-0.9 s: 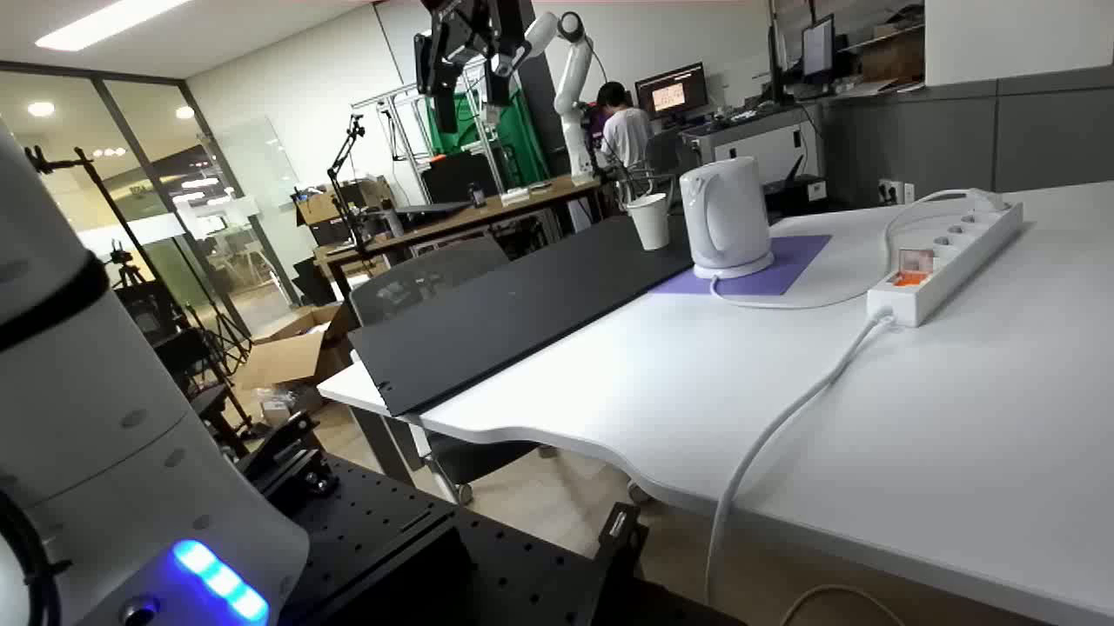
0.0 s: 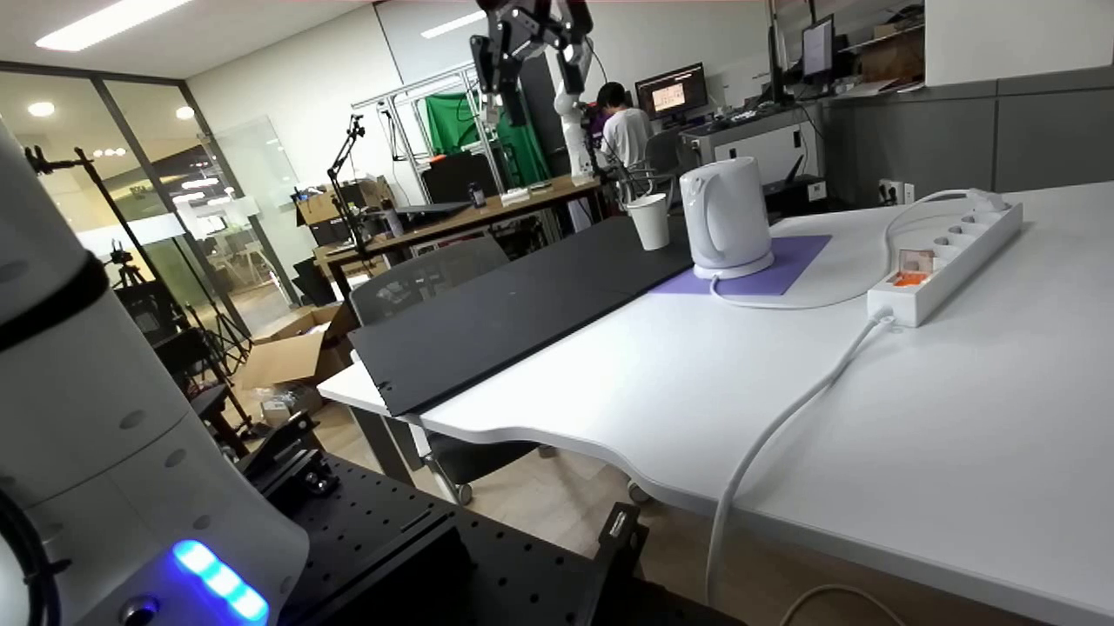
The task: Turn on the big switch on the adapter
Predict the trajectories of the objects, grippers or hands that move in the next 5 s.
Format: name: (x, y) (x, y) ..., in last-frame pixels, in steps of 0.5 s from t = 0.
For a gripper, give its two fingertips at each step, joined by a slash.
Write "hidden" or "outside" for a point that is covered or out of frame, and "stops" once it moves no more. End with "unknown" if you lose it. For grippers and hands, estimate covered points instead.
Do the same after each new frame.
gripper: (579, 93)/(525, 123) (699, 84)/(660, 104) (814, 75)/(809, 78) (854, 70)/(853, 71) (858, 78)/(858, 79) (882, 160)/(881, 160) (889, 223)/(888, 223) (897, 241)/(897, 241) (899, 257)/(898, 257) (918, 271)/(918, 271) (915, 281)/(914, 281)

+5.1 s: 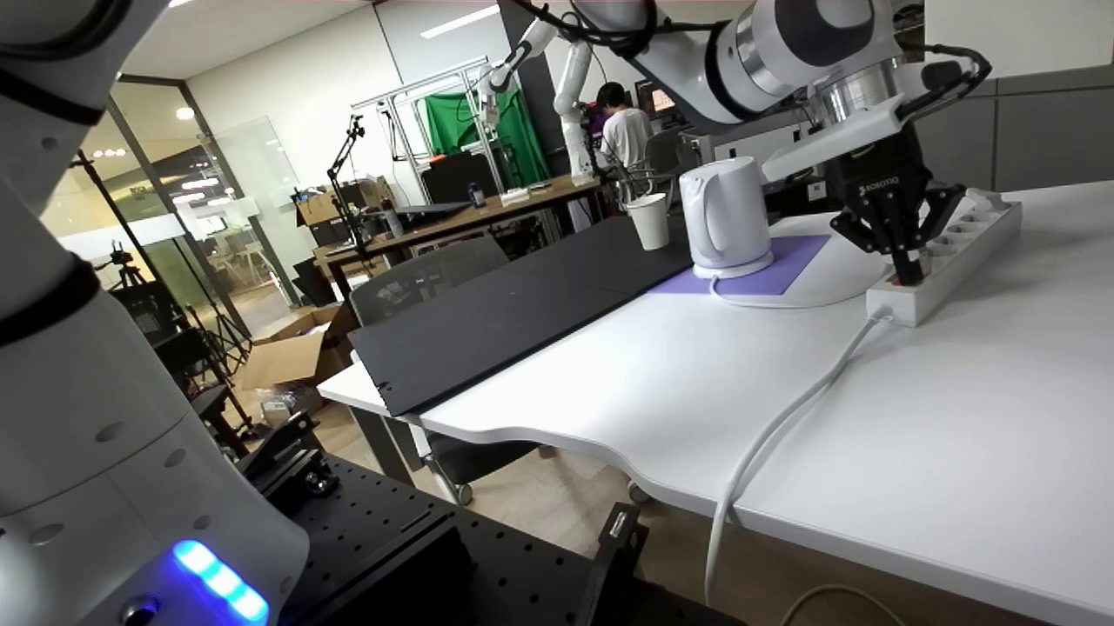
gripper: (914, 281)/(913, 281) (915, 275)/(914, 275) (917, 278)/(916, 278) (917, 279)/(916, 279) (928, 287)/(927, 287) (930, 291)/(929, 291) (923, 294)/(922, 294) (878, 273)/(878, 273) (861, 192)/(861, 192) (858, 148)/(857, 149) (857, 123)/(852, 125)

